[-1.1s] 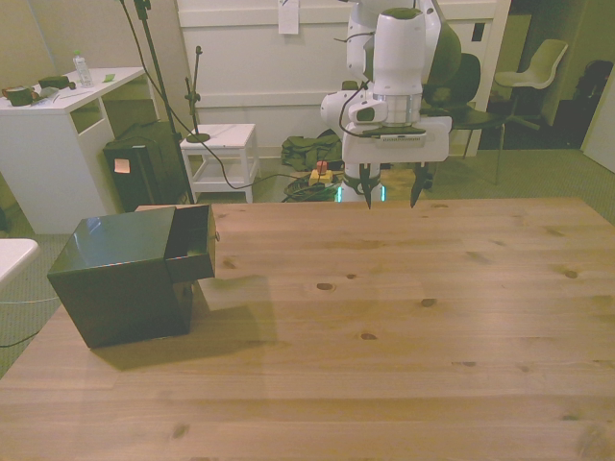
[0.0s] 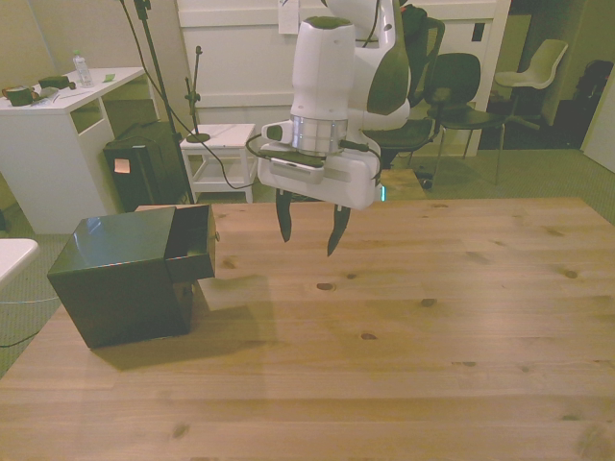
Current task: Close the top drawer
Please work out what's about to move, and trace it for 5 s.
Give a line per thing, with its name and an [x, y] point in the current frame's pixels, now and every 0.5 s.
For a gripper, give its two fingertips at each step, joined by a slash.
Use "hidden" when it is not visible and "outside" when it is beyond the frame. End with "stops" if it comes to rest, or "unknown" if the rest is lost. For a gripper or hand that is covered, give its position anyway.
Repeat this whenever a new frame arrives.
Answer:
black top drawer: [164, 244] [164, 244] [164, 244] [164, 244] [162, 244] [159, 245] [156, 245] [145, 246] [131, 247] [125, 248] [124, 249]
gripper: [291, 237]/[330, 250] [256, 234]/[288, 252] [245, 238]/[275, 256] [246, 238]/[262, 248] [243, 237]/[247, 240] [228, 233]/[228, 233] [215, 233]/[215, 233] [204, 233]/[204, 233] [193, 233]/[193, 233] stops

